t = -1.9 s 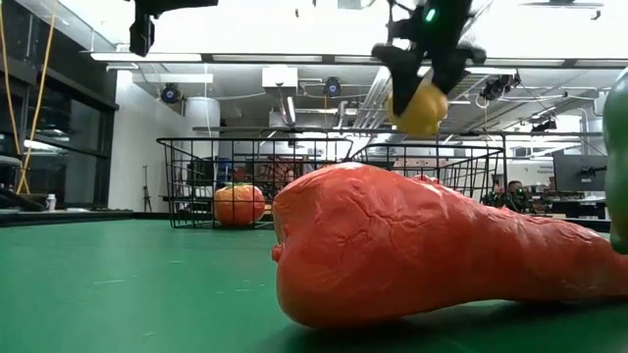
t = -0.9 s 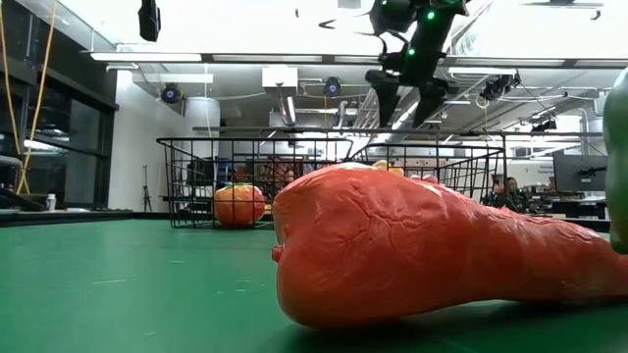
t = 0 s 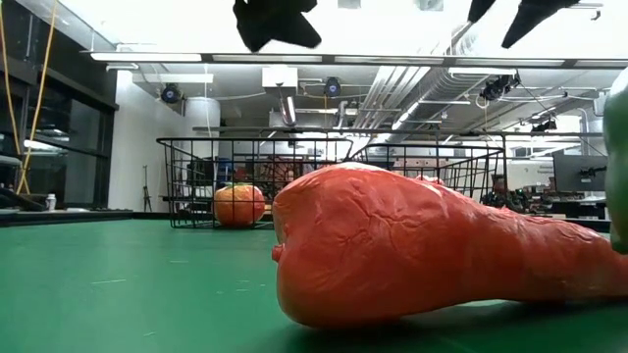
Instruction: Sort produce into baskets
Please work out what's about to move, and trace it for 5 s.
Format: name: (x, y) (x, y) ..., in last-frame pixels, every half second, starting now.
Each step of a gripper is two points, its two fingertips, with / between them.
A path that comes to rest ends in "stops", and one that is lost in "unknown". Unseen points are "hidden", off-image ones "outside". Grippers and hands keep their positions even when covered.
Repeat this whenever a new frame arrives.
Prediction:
orange-red carrot: (432, 249) (432, 249) (432, 249) (413, 193) (370, 71) (355, 47) (371, 115) (388, 183) (391, 197) stops
robot's left gripper: (317, 39)/(315, 9) (357, 61)/outside (402, 151)/(487, 73) (380, 287)/(459, 312) (322, 67)/(332, 58) (361, 56)/(370, 47) (367, 122)/(386, 108) (356, 94)/(370, 74) (323, 31)/outside outside outside
robot's right gripper: (471, 24)/(504, 50) outside/(580, 24) (566, 2)/(595, 35) outside/(579, 32) outside/(571, 30) outside/(552, 24) outside/(526, 35) (483, 26)/(539, 57) outside outside (501, 34)/(502, 35)

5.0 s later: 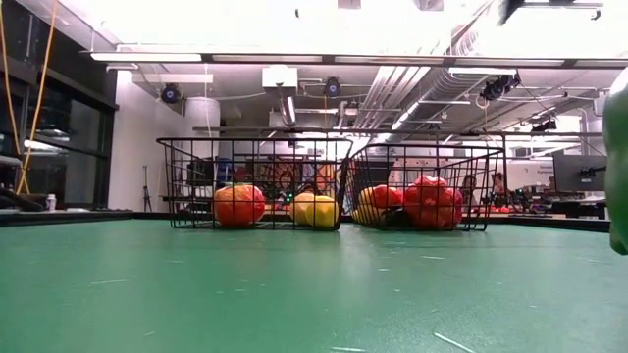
green cucumber: hidden hidden hidden (545, 49) (449, 176) (456, 179) stops
green cucumber: hidden hidden hidden hidden hidden hidden hidden hidden hidden (524, 81) (404, 136)
robot's right gripper: (501, 34)/(502, 35) outside outside (524, 63)/(539, 73) (398, 79)/(435, 85) (468, 36)/(492, 65) outside outside outside (452, 58)/(463, 60) (384, 74)/(409, 81)

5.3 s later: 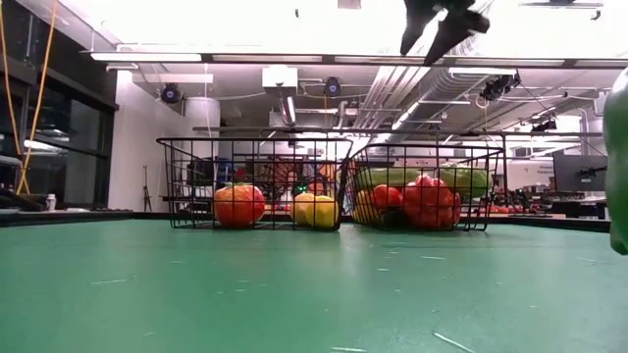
green bell pepper: (619, 163) (619, 163) (619, 163) (619, 163) (619, 163) (619, 163) (619, 163) (620, 161) (623, 155) (616, 142) (559, 176)
robot's right gripper: (400, 56)/(422, 68) outside outside outside outside/(613, 18) outside/(576, 48) outside outside outside outside (522, 124)/outside

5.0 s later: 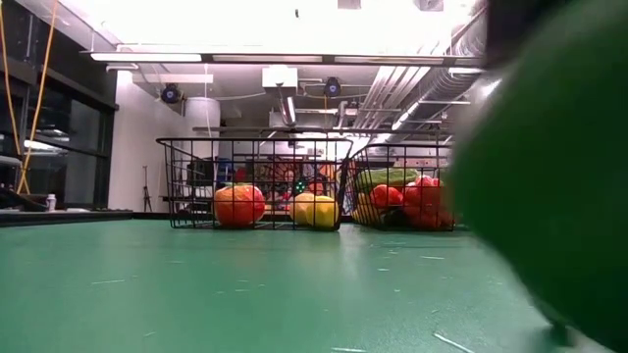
green bell pepper: (559, 176) (386, 61) (374, 67) (407, 100) (420, 110) (406, 116) hidden hidden hidden hidden hidden
robot's left gripper: outside outside outside outside (250, 8)/outside (255, 29)/(268, 2) (227, 29)/(237, 5) outside outside outside outside
robot's right gripper: (522, 124)/outside (345, 50)/(387, 77) (360, 58)/(384, 66) (386, 97)/(407, 95) (398, 108)/(416, 103) (385, 112)/(402, 111) (382, 114)/(413, 114) (365, 106)/(394, 112) (363, 104)/(390, 109) (357, 101)/(385, 108) (358, 101)/(385, 108)

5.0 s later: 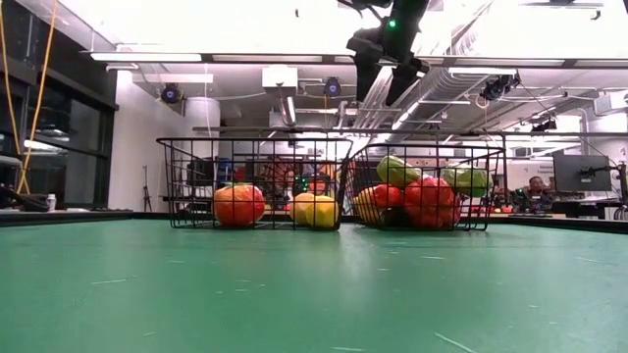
dark red round fruit: hidden hidden hidden hidden hidden hidden (225, 124) (225, 157) (225, 189) (225, 202) (225, 202)
robot's left gripper: outside outside outside outside outside (177, 71)/(199, 55) (219, 125)/(244, 116) (229, 141)/(256, 126) (145, 86)/(161, 29) outside outside
robot's right gripper: (358, 101)/(385, 108) (357, 101)/(385, 108) (357, 101)/(385, 107) (357, 101)/(385, 107) (357, 101)/(385, 108) (376, 102)/(404, 107) (396, 79)/(428, 85) (402, 56)/(437, 65) (396, 64)/(429, 66) (382, 62)/(411, 66) (379, 61)/(408, 65)

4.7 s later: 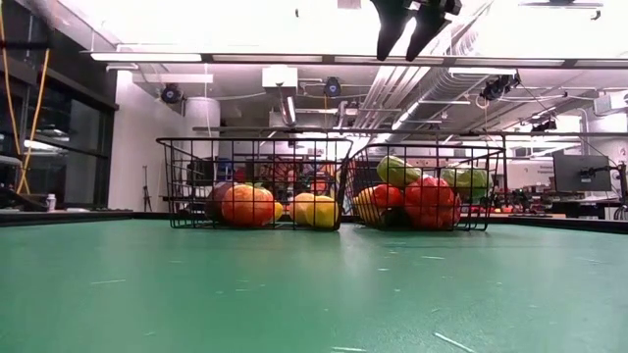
red apple: hidden hidden hidden hidden (264, 95) (271, 136) (284, 204) stops
red-yellow apple: (248, 205) (248, 205) (248, 205) (248, 205) (248, 205) (242, 205) (232, 205) stops
robot's left gripper: outside outside outside (157, 72)/(158, 49) (253, 117)/(276, 101) (273, 96)/(295, 74) (294, 60)/(313, 21) (235, 29)/outside (187, 69)/(172, 9) (184, 85)/(171, 28) (183, 89)/(171, 32)
robot's right gripper: (379, 61)/(408, 65) (379, 61)/(408, 64) (379, 62)/(408, 64) (407, 71)/(436, 65) (406, 68)/(438, 65) (409, 56)/(444, 57) (430, 17)/(460, 28) (480, 52)/(512, 81) (490, 17)/(516, 64) outside/(459, 14) outside/(427, 49)

